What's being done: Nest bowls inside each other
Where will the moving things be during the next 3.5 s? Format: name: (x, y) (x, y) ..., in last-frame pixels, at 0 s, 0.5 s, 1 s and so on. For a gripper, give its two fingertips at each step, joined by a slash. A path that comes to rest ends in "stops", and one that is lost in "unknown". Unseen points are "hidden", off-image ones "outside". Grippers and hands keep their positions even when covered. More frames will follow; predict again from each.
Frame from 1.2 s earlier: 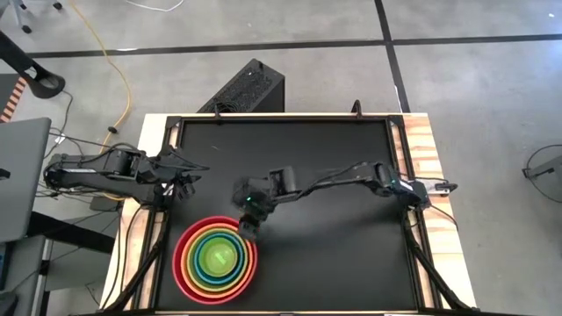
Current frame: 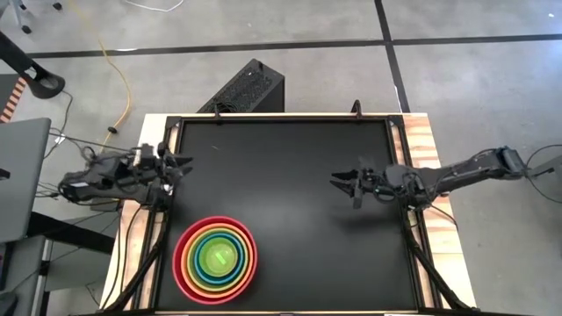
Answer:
left gripper: (192, 169)/(193, 159) (205, 177)/(206, 169) (219, 185)/(219, 180) stops
right gripper: (331, 175)/(329, 182) (336, 181)/(335, 186) (341, 188)/(340, 190) stops

